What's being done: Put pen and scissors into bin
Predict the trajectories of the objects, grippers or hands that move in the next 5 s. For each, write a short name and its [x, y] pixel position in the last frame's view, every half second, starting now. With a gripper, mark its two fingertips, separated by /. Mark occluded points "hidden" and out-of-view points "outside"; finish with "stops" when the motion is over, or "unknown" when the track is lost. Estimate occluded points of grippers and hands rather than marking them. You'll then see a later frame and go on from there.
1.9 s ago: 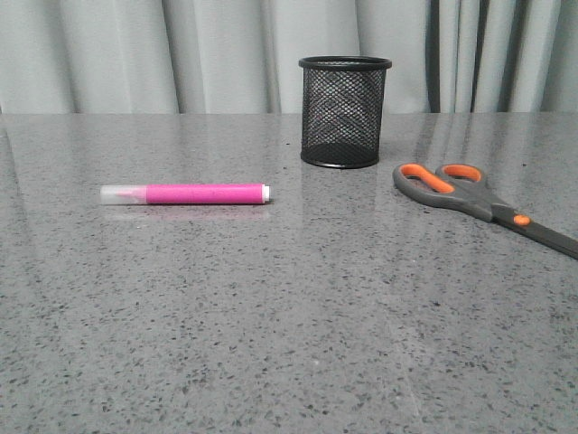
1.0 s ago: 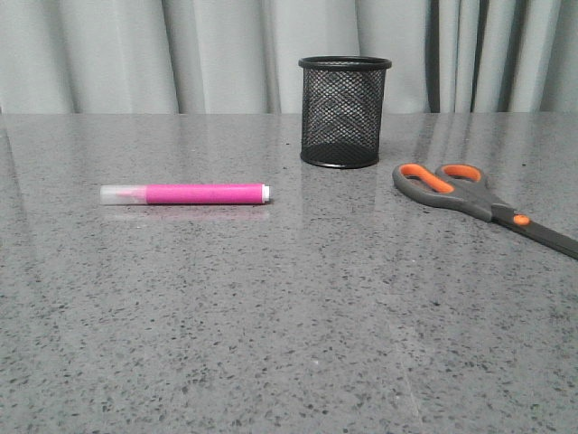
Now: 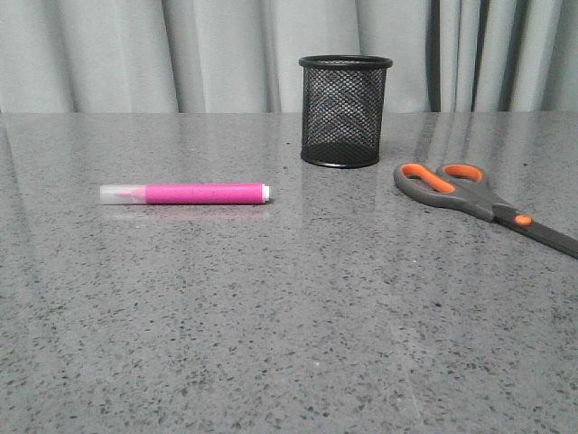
pink pen: [185, 193] [185, 193] [185, 193] [185, 193] [185, 193] [185, 193] [185, 193] [185, 194] [185, 197] [202, 171] [289, 29]
robot's left gripper: outside outside outside outside [85, 76]/[87, 86] [206, 151]/[202, 167] [207, 181]/[203, 199] [202, 185]/[196, 204] [204, 195]/[197, 214] [201, 198]/[199, 202] outside

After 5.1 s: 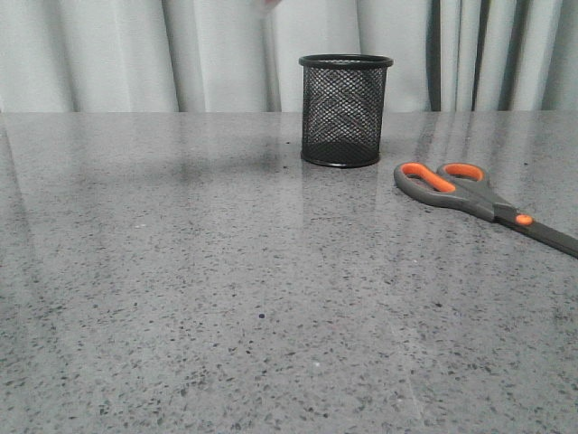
pink pen: [307, 0] [353, 0] [353, 34] [356, 95] stops
robot's left gripper: outside outside [372, 23]/[381, 21] outside outside outside outside stops
robot's right gripper: outside outside outside outside outside outside [522, 165]/[558, 162] [498, 206]/[531, 200] [489, 227]/[518, 211] stops

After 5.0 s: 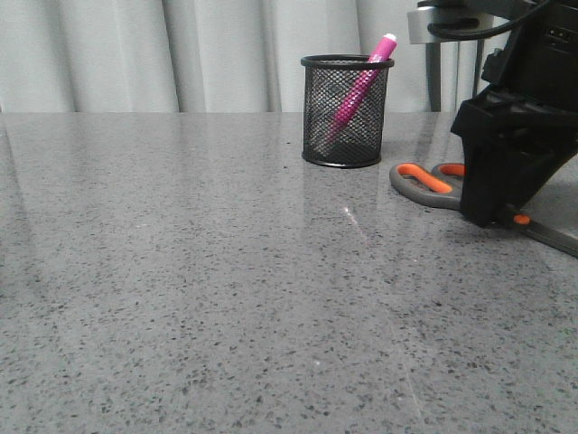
grey and orange scissors: [480, 203] [477, 200] [428, 123] [380, 46] [349, 11] [346, 40] [344, 47] [342, 54] [335, 63] stops
robot's right gripper: [490, 231]/[518, 215] [499, 227]/[513, 219] outside outside outside [341, 43]/[359, 41] [338, 55]/[356, 53] [334, 57]/[359, 53] [333, 56]/[361, 52] outside outside

